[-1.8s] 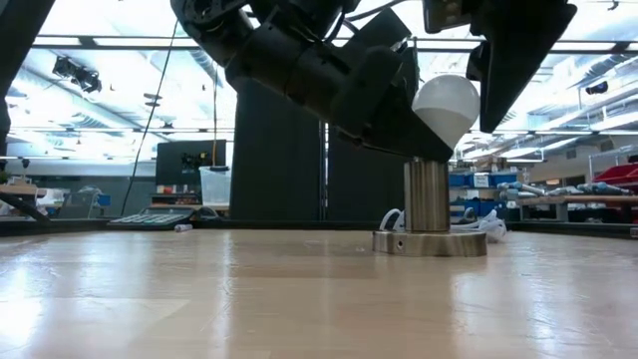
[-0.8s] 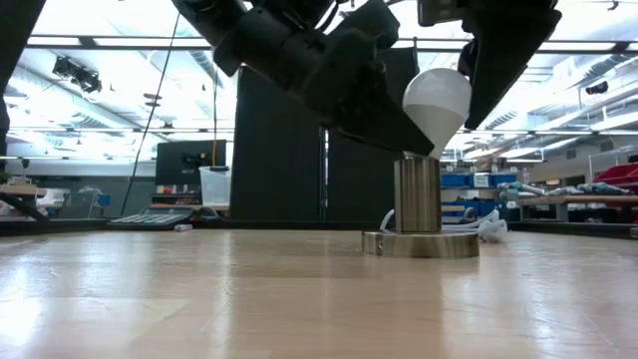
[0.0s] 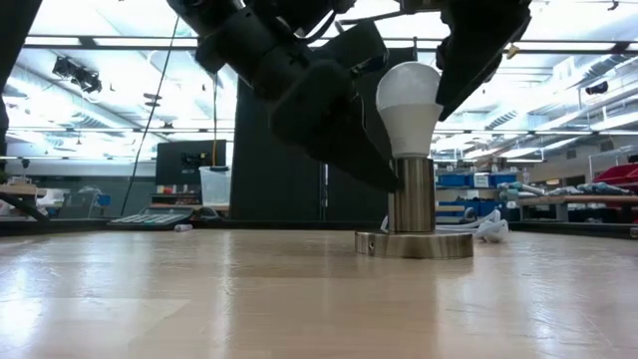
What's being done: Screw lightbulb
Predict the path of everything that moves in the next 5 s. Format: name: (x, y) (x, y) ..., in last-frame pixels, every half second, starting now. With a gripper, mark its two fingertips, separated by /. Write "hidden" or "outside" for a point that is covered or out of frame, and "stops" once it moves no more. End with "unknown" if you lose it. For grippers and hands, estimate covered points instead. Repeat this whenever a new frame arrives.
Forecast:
white light bulb: (410, 112) (410, 112) (388, 116) (388, 116) (388, 116) (388, 116) (390, 115) (396, 113) (406, 113) (410, 118) (410, 120)
robot's left gripper: (391, 191)/(395, 197) (387, 196)/(395, 199) (377, 189)/(387, 189) (381, 191)/(392, 189) (383, 183)/(393, 181) (365, 151)/(374, 149) (356, 159)/(360, 161) (365, 140)/(368, 140) (370, 126)/(374, 125) (367, 136)/(370, 136) (354, 165)/(357, 164)
robot's right gripper: (440, 104)/(436, 118) (441, 104)/(437, 119) (425, 106)/(425, 120) (446, 90)/(442, 108) (451, 68)/(446, 87) (444, 67)/(443, 86) (451, 102)/(448, 116) (434, 105)/(438, 117) (444, 112)/(452, 123) (440, 108)/(446, 120) (471, 115)/(471, 126)

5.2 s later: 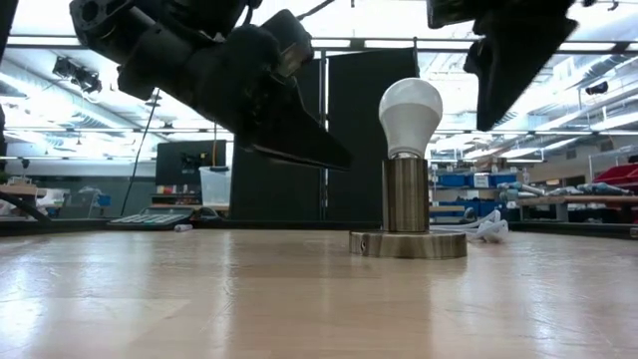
robot's left gripper: (350, 175)/(351, 172) (331, 190)/(333, 184) (331, 192)/(340, 178) (339, 191)/(351, 172) (340, 194)/(351, 169) (340, 193)/(351, 169) (340, 193)/(351, 168) (340, 193)/(351, 169) (340, 193)/(351, 168) (340, 193)/(351, 169) (364, 211)/(384, 207)
robot's right gripper: (494, 121)/(483, 130) (486, 121)/(463, 127) (463, 132)/(420, 125) (461, 140)/(409, 136) (454, 129)/(385, 116) (454, 130)/(380, 119) (445, 119)/(369, 115) (443, 139)/(369, 135) (428, 134)/(373, 132) (423, 139)/(370, 131) (428, 136)/(376, 131)

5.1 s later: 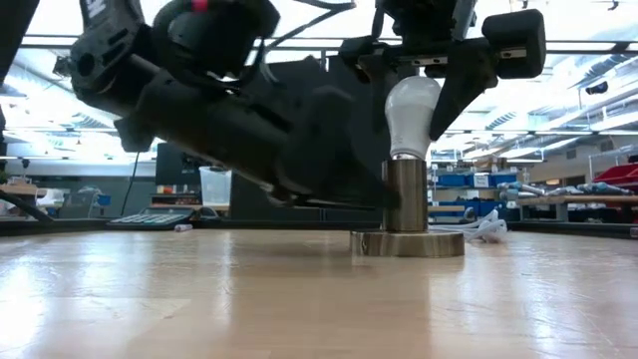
white light bulb: (414, 120) (416, 118) (414, 117) (429, 85) (468, 65) (500, 19) (510, 7) (509, 1) (504, 3) hidden hidden
brushed metal lamp socket: (406, 214) (411, 214) (409, 213) (433, 192) (468, 192) (485, 154) (483, 145) (469, 132) (447, 91) (430, 74) (427, 94)
white power cord: (456, 226) (456, 226) (456, 226) (455, 227) (459, 226) (476, 224) (493, 225) (506, 226) (517, 227) (524, 227) (522, 227)
robot's left gripper: (377, 211)/(399, 210) (399, 219)/(425, 220) (402, 218)/(425, 219) (424, 193)/(449, 192) (457, 191)/(484, 192) (473, 162)/(498, 154) (493, 144)/(503, 118) (474, 159)/(475, 130) (454, 112)/(434, 63) (447, 89)/(421, 35) (442, 124)/(425, 78)
robot's right gripper: (430, 136)/(378, 132) (432, 133)/(380, 131) (422, 131)/(378, 129) (429, 87)/(394, 95) (486, 81)/(445, 94) (514, 22)/(464, 48) outside/(467, 0) outside/(463, 22) (502, 3)/(435, 3) outside (505, 18)/(434, 12)

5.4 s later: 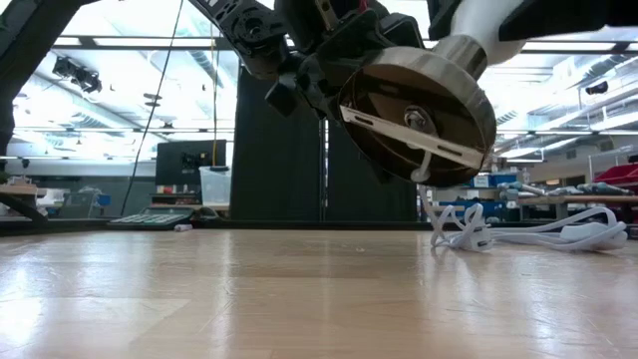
white light bulb: (482, 37) (480, 49) (490, 69) (497, 81) (484, 79) (477, 86) (472, 84) (451, 77) (407, 155) (347, 210) (282, 215)
brushed metal lamp socket: (426, 110) (430, 128) (444, 155) (459, 168) (461, 165) (461, 167) (464, 161) (459, 151) (445, 171) (439, 193) (438, 208)
robot's left gripper: (442, 130)/(426, 86) (441, 154)/(432, 114) (448, 163)/(444, 128) (464, 171)/(474, 157) (456, 170)/(472, 162) (455, 169)/(474, 163) (458, 160)/(479, 154) (450, 163)/(471, 157) (438, 170)/(459, 165) (422, 216)/(444, 212) (421, 202)/(453, 190)
robot's right gripper: (497, 36)/(431, 37) (487, 47)/(432, 64) (483, 66)/(444, 97) (484, 86)/(452, 107) (475, 98)/(448, 116) (467, 106)/(448, 125) (449, 103)/(440, 123) (470, 107)/(448, 123) (471, 116)/(444, 128) (480, 138)/(459, 145) (475, 130)/(454, 139)

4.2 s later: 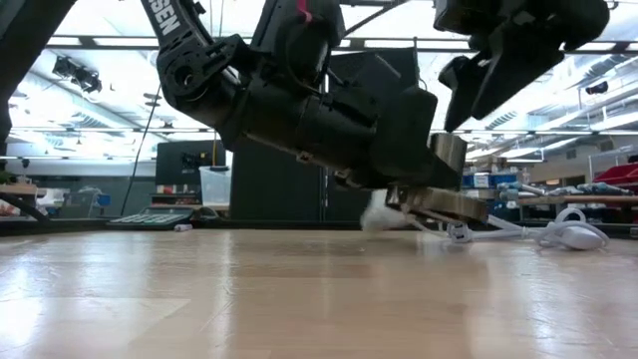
white light bulb: (387, 207) (321, 212) (255, 217) (291, 217) (338, 217) (379, 217) (385, 217) (385, 217) (389, 217) (398, 217) (399, 207)
brushed metal lamp socket: (440, 184) (439, 199) (438, 214) stops
robot's left gripper: (433, 187)/(453, 184) (425, 217)/(451, 211) (411, 168)/(439, 155) (325, 153)/(339, 152) (321, 166)/(334, 169) (315, 199)/(326, 209) (335, 221)/(348, 237) (349, 213)/(349, 237) (368, 218)/(365, 235) (380, 225)/(382, 243) (373, 231)/(377, 238)
robot's right gripper: (475, 119)/(448, 131) (475, 136)/(455, 144) (471, 126)/(452, 135) (465, 117)/(445, 128) (446, 125)/(430, 133) (403, 148)/(399, 160) (402, 158)/(394, 170) (416, 167)/(404, 182) (413, 162)/(401, 178) (419, 160)/(406, 176) (427, 148)/(415, 163)

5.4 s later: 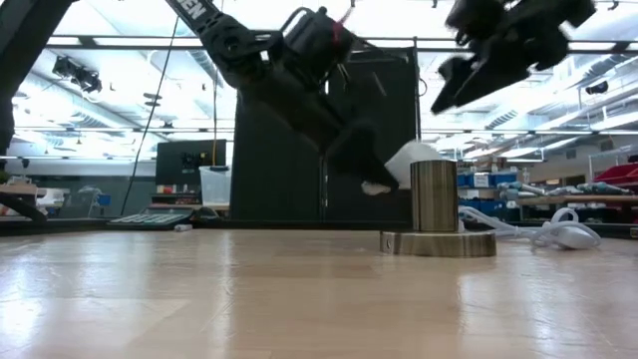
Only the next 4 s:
white light bulb: (407, 168) (428, 111) (434, 90) (439, 74) (444, 68) (454, 48) (460, 36) (454, 56) (447, 77)
robot's left gripper: (391, 184)/(397, 188) (411, 144)/(413, 131) (419, 126)/(420, 107) (423, 111)/(422, 89) (424, 111)/(423, 90) (420, 116)/(419, 89) (393, 116)/(397, 107) (368, 145)/(379, 139) (386, 184)/(404, 180)
robot's right gripper: (452, 103)/(431, 110) (486, 93)/(441, 78) (455, 93)/(406, 59) (431, 110)/(391, 79) (430, 101)/(396, 80) (442, 84)/(409, 68) (455, 48)/(424, 52) (459, 46)/(419, 61) (461, 98)/(411, 104)

